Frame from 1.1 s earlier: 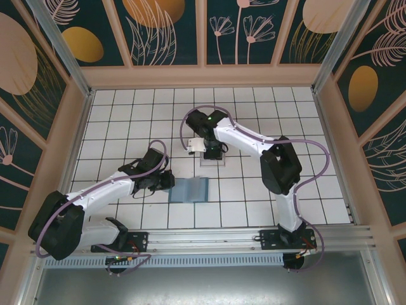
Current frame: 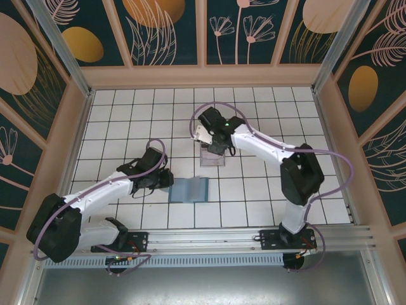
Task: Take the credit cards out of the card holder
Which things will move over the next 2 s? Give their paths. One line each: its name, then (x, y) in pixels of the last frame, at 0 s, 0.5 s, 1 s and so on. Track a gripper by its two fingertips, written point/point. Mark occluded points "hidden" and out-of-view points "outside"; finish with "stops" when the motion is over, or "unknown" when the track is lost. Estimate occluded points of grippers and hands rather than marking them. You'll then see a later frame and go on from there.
robot's left gripper: (168, 181)/(171, 180) (153, 167)/(170, 165) (116, 144)/(139, 139) (106, 144)/(128, 139) (109, 141)/(131, 138)
robot's right gripper: (216, 148)/(219, 137) (235, 146)/(252, 135) (268, 141)/(291, 141) (276, 138)/(297, 141) (274, 136)/(295, 139)

